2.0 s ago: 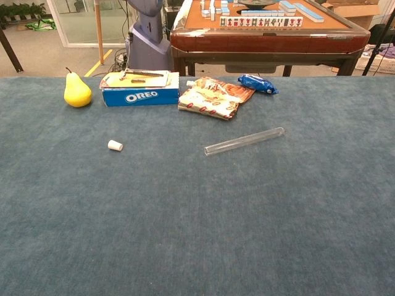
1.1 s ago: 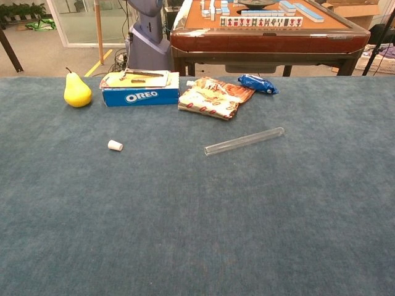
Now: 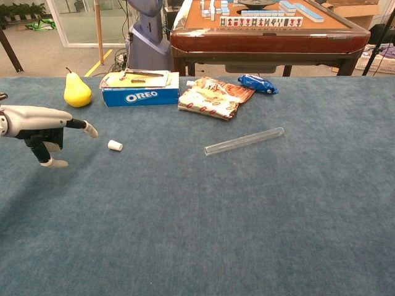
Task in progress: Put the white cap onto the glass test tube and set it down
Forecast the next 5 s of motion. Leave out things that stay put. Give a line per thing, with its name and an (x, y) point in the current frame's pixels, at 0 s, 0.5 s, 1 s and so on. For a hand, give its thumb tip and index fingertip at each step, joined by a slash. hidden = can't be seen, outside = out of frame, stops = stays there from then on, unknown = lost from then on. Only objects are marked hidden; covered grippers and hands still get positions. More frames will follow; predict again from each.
white cap: (115, 146) (115, 146) (124, 146) (131, 146) stops
left robot hand: (67, 164)/(96, 136) (78, 171)/(108, 144) (88, 170)/(119, 143) (98, 171)/(129, 143) (97, 155)/(128, 126) (115, 143)/(133, 127) (123, 145)/(135, 131) (126, 150)/(135, 135) (130, 151)/(138, 137) (131, 151)/(138, 138) (131, 148)/(136, 139)

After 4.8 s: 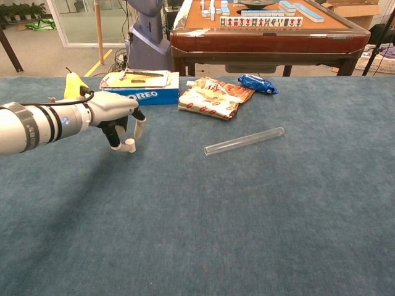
white cap: (131, 146) (131, 145) (128, 137) (115, 119) (99, 110) (92, 113) (88, 114) (87, 117) (87, 116) (89, 101) (103, 62)
glass test tube: (244, 141) (244, 141) (244, 141) (244, 141) (244, 141) (244, 141) (244, 141) (244, 141) (243, 141) (236, 131) (225, 103)
left robot hand: (130, 148)/(136, 139) (131, 147)/(135, 140) (128, 139)/(131, 133) (114, 121)/(119, 113) (98, 112)/(104, 104) (91, 115)/(97, 107) (87, 117)/(93, 109) (86, 119)/(92, 111) (86, 119)/(91, 111) (87, 103)/(93, 95) (101, 64)/(106, 54)
right robot hand: outside outside outside outside (307, 127)/(289, 109) (265, 140)/(251, 126) (252, 146)/(241, 134) (241, 147)/(233, 138) (238, 147)/(232, 139) (234, 135)/(229, 127) (226, 107)/(222, 97)

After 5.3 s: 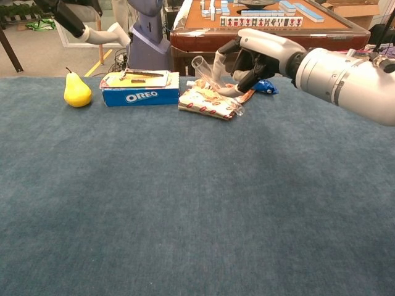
white cap: (120, 35) (147, 29) (157, 42) (156, 44) (158, 44) (159, 43) (154, 47) (152, 73) (160, 117) (147, 147) (148, 159)
glass test tube: (217, 85) (195, 86) (186, 89) (185, 89) (183, 88) (181, 86) (184, 85) (195, 95) (209, 118) (195, 140) (196, 151)
left robot hand: (117, 37)/(122, 26) (144, 32)/(152, 18) (154, 45)/(162, 32) (156, 48)/(163, 36) (159, 49)/(166, 37) (162, 47)/(167, 35) (160, 47)/(169, 32) (144, 50)/(161, 20) (118, 50)/(131, 0) (107, 57)/(127, 0) (101, 61)/(125, 2)
right robot hand: (219, 91)/(216, 81) (195, 91)/(194, 83) (186, 95)/(185, 86) (185, 94)/(184, 84) (183, 93)/(182, 82) (180, 90)/(180, 79) (181, 88)/(180, 77) (189, 98)/(187, 89) (200, 123)/(197, 113) (185, 146)/(183, 137) (186, 155)/(182, 141)

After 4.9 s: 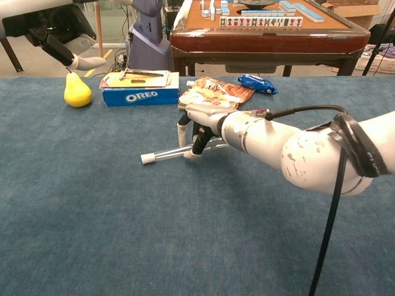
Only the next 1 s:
left robot hand: (104, 61)/(129, 2) (87, 59)/(110, 1) outside
right robot hand: (185, 155)/(183, 147) (193, 151)/(181, 120) (334, 107)/(317, 79)

